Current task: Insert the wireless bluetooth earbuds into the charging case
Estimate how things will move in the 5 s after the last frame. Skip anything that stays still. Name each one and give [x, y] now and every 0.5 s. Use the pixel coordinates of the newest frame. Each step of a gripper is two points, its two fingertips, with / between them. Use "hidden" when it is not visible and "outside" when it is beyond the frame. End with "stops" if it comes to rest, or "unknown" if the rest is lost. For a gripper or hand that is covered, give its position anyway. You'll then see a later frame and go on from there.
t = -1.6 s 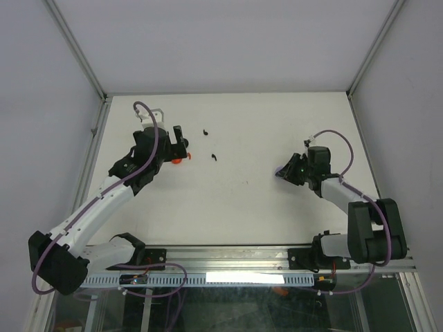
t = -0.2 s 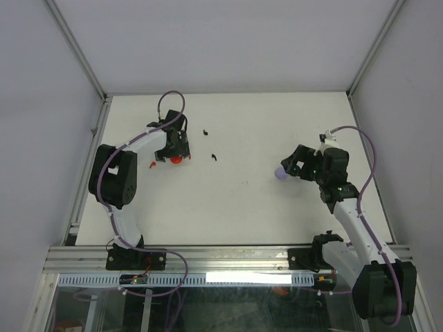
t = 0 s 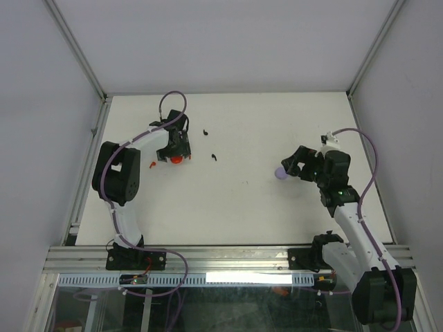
red charging case: [176, 160] [181, 159] [186, 158] hidden hidden [231, 160] stops
robot's left gripper: [166, 161]/[184, 157] [170, 161]/[181, 159] [181, 156]/[193, 157] [202, 152]/[212, 160] [222, 154]/[228, 167] [229, 154]/[234, 168] [231, 156]/[234, 169] [230, 153]/[236, 175] [214, 144]/[231, 166] [211, 142]/[225, 160] [221, 145]/[230, 162]
robot's right gripper: [283, 162]/[303, 166] [280, 161]/[299, 165] [261, 161]/[277, 159] [252, 154]/[266, 148] [236, 160]/[246, 151] [230, 164]/[237, 157] [229, 166]/[232, 162] [229, 166]/[231, 164] [235, 163]/[237, 160] [233, 161]/[234, 157] [230, 163]/[230, 159]

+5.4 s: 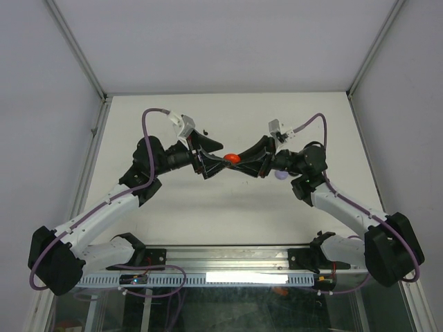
red charging case: [232, 158] [232, 161] [234, 161] [239, 158] [243, 159] [244, 159] [244, 160] [244, 160] [240, 159] [235, 158] [231, 158]
red earbud: hidden hidden hidden hidden [189, 156] [189, 157] [189, 159] [188, 161] [192, 154] [202, 147] [217, 147]
robot's left gripper: [222, 145]/[231, 160] [217, 140]/[226, 152] [203, 140]/[219, 146] [182, 145]/[203, 144] [182, 150]/[196, 149] [182, 154]/[192, 154] [186, 154]/[192, 154] [187, 157]/[190, 157] [188, 151]/[191, 151] [200, 136]/[202, 136] [219, 135]/[221, 136]
robot's right gripper: [230, 164]/[230, 160] [230, 168]/[230, 164] [233, 166]/[234, 162] [241, 164]/[243, 160] [242, 165]/[244, 162] [243, 165]/[245, 162] [243, 165]/[245, 162] [243, 167]/[245, 163] [240, 164]/[242, 161] [232, 164]/[234, 160] [228, 162]/[229, 158]

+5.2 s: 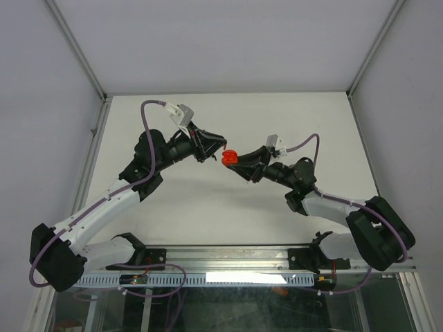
red earbud: [225, 147] [228, 151] [231, 153] [231, 154] [231, 154] [231, 154] hidden hidden hidden hidden hidden
robot's left gripper: [224, 138]/[226, 140] [227, 145]/[229, 147] [230, 148]/[232, 151] [230, 149]/[231, 152] [231, 147]/[232, 149] [229, 146]/[232, 149] [226, 149]/[230, 152] [227, 150]/[233, 152] [229, 151]/[235, 153] [227, 152]/[231, 154] [222, 149]/[225, 149]

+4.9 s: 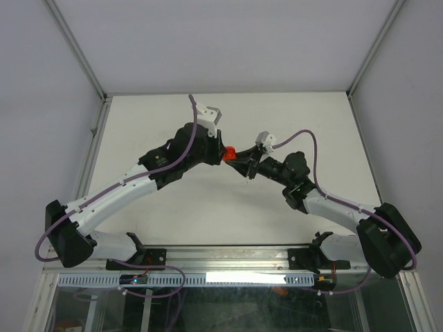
red charging case: [229, 154] [228, 152] [229, 152] [229, 152] [230, 152] [231, 152] [234, 153] [237, 156] [238, 159] stops
robot's left gripper: [223, 149]/[226, 150] [222, 142]/[225, 143] [229, 145]/[231, 146] [229, 147]/[232, 147] [229, 149]/[232, 150] [224, 149]/[235, 151] [204, 146]/[223, 149] [168, 159]/[187, 158] [148, 158]/[162, 157] [150, 163]/[158, 163] [155, 165]/[159, 164]
robot's right gripper: [226, 160]/[228, 156] [225, 158]/[227, 154] [225, 158]/[227, 153] [226, 157]/[227, 153] [226, 157]/[227, 153] [226, 158]/[227, 154] [231, 157]/[233, 153] [236, 162]/[239, 158] [236, 164]/[239, 160] stops

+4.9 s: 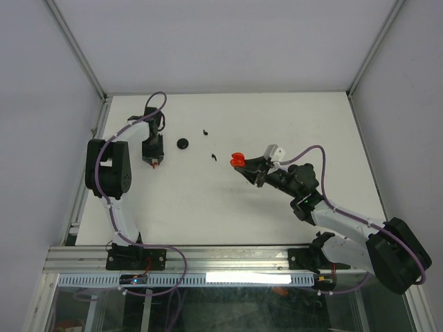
red charging case: [237, 160] [236, 162] [235, 158] [234, 154] [232, 151] [232, 150] [233, 149] [233, 149] [233, 149] [235, 150] [241, 155]
red earbud: [154, 165] [160, 168] [179, 157] [200, 147] [220, 147] hidden hidden hidden hidden [199, 178] [182, 188]
robot's left gripper: [152, 164]/[158, 164] [160, 166]/[163, 166] [178, 147]/[181, 147] [200, 142]/[203, 142] [219, 145]/[222, 146] [226, 145]/[229, 146] [226, 145]/[229, 146] [227, 149]/[229, 150] [228, 149]/[230, 150] [215, 149]/[227, 152] [181, 160]/[198, 158]
robot's right gripper: [236, 165]/[238, 162] [235, 167]/[237, 163] [233, 164]/[235, 161] [231, 159]/[233, 155] [228, 155]/[231, 152] [228, 155]/[231, 151] [229, 154]/[232, 150] [229, 154]/[232, 150] [229, 154]/[232, 150] [230, 154]/[232, 150] [239, 160]/[241, 156]

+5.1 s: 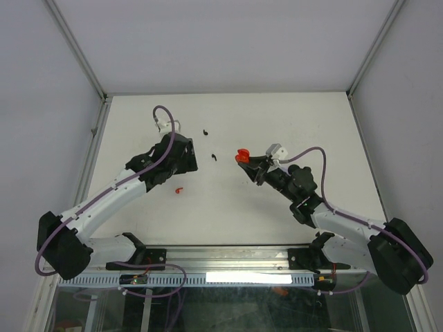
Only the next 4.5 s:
red earbud: [179, 190] [179, 190] [179, 190] [178, 192] [176, 192] [176, 192] [176, 190] [173, 186] [171, 182] [170, 182]
robot's left gripper: [177, 165]/[195, 162] [177, 182]/[194, 179] [180, 184]/[196, 183] [182, 192]/[197, 191] [178, 185]/[193, 184] [172, 186]/[184, 188] [176, 189]/[183, 191] [179, 191]/[182, 191] [174, 185]/[178, 185] [167, 179]/[176, 178]

